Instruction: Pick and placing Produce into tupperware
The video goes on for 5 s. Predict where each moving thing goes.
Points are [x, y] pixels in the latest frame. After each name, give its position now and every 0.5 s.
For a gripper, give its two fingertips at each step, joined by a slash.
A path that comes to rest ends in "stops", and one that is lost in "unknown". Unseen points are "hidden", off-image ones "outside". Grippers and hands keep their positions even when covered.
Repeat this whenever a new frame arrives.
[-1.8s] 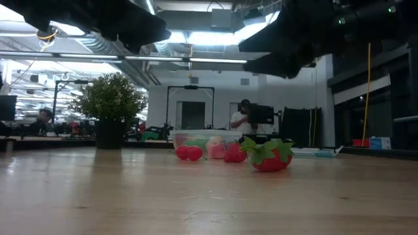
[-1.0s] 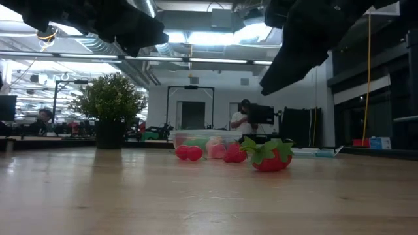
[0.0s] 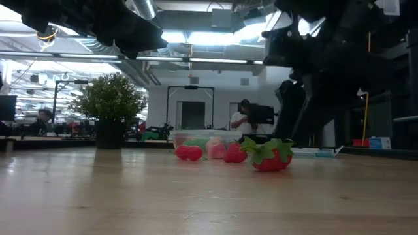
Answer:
strawberry with large leaves: [266, 158] [266, 158] [266, 158] [266, 159] [265, 159] [263, 159] [261, 159] [258, 159] [256, 159] [255, 159] [255, 152]
round red strawberry: [280, 155] [280, 155] [280, 155] [266, 154] [249, 153] stops
small red strawberry: [235, 153] [235, 153] [235, 153] [233, 152] [223, 151] stops
robot's right gripper: [294, 141]/[277, 138] [284, 158]/[268, 154] [287, 169]/[273, 163] [282, 167]/[277, 165] [279, 166]/[276, 165] [282, 166]/[273, 165] [303, 162]/[286, 169] [275, 149]/[269, 159] [266, 172]/[259, 174] [261, 172]/[252, 171] [256, 172]/[253, 171]

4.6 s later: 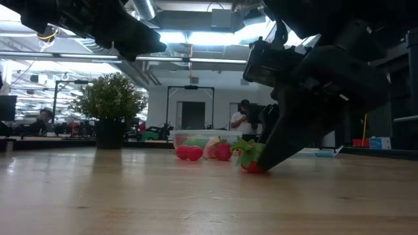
strawberry with large leaves: [255, 159] [255, 151] [255, 143] [257, 128] [265, 85] [280, 62] [298, 53] [283, 68] [265, 80] [242, 93] [221, 107]
robot's left gripper: [165, 48]/[159, 40] [165, 48]/[159, 40] [165, 48]/[159, 40] [165, 49]/[159, 41] [164, 50]/[158, 43] [164, 51]/[158, 44] [164, 51]/[158, 44] [164, 51]/[159, 44] [164, 51]/[158, 44] [163, 54]/[157, 47] [162, 55]/[157, 49]
robot's right gripper: [260, 172]/[252, 171] [256, 172]/[252, 171] [251, 168]/[248, 168] [256, 133]/[253, 136] [263, 93]/[260, 99] [276, 59]/[270, 68] [298, 52]/[288, 62] [281, 70]/[279, 76] [256, 79]/[256, 84] [235, 87]/[235, 91] [219, 112]/[220, 115]

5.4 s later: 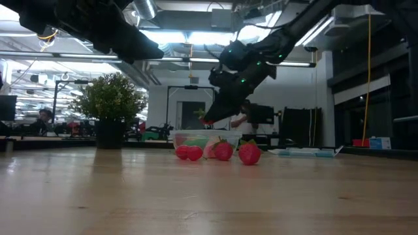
strawberry with large leaves: [206, 118] [203, 133] [202, 134] [189, 139] [185, 140] stops
robot's left gripper: [162, 55]/[157, 49] [162, 55]/[157, 49] [162, 55]/[157, 49] [162, 55]/[157, 49] [162, 55]/[157, 49] [163, 55]/[157, 48] [163, 54]/[157, 47] [163, 54]/[157, 47] [162, 55]/[156, 49] [159, 63]/[153, 57] [158, 64]/[152, 59]
robot's right gripper: [205, 119]/[207, 122] [204, 131]/[207, 133] [203, 129]/[206, 131] [198, 124]/[202, 128] [194, 105]/[196, 112] [211, 87]/[212, 95] [243, 57]/[238, 68] [263, 57]/[254, 71] [267, 81]/[264, 92] [263, 79]/[262, 86] [248, 108]/[251, 111]

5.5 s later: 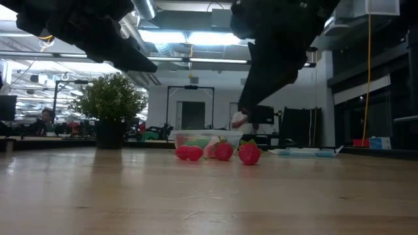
round red strawberry: [249, 153] [249, 153] [246, 153] [242, 154] [242, 154] [242, 154] [241, 140] [240, 126] [245, 90] [263, 52] [283, 62]
robot's right gripper: [242, 106]/[245, 108] [237, 105]/[250, 112] [234, 145]/[258, 151] [232, 146]/[256, 151] [226, 158]/[252, 162] [231, 161]/[252, 163] [239, 163]/[250, 164] [237, 144]/[247, 145] [240, 92]/[248, 96] [256, 50]/[264, 55] [275, 67]/[282, 72]

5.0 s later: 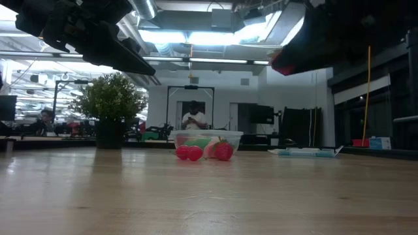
round red strawberry: [283, 62] [278, 76] [257, 69] [243, 77] [234, 87] [238, 97] [227, 107] [224, 119] [223, 129] [225, 131] hidden
robot's right gripper: [275, 67]/[282, 72] [268, 78]/[273, 85] [250, 68]/[251, 77] [234, 76]/[234, 82] [229, 88]/[229, 93] [233, 98]/[233, 102] [224, 108]/[225, 112] [221, 116]/[222, 118] [222, 132]/[224, 134] [225, 134]/[227, 136] [214, 118]/[219, 123]

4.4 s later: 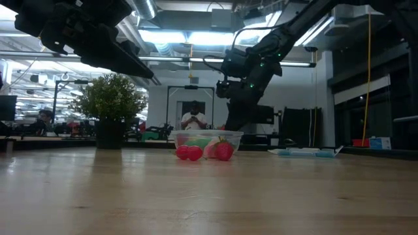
pair of red cherries: [189, 153] [189, 153] [189, 153] [189, 153] [189, 153] [189, 153] [189, 153] [195, 153] [200, 153] stops
robot's left gripper: [152, 76]/[144, 73] [153, 74]/[145, 71] [156, 69]/[149, 65] [162, 71]/[158, 66] [176, 104]/[172, 103] [180, 119]/[171, 122] [180, 135]/[171, 139] [178, 140]/[170, 143] [174, 157]/[165, 160] [178, 154]/[170, 156] [181, 152]/[173, 155]
robot's right gripper: [225, 134]/[227, 136] [218, 125]/[222, 129] [215, 96]/[217, 104] [250, 36]/[243, 52] [283, 48]/[271, 64] [284, 50]/[271, 64] [285, 52]/[272, 66] stops

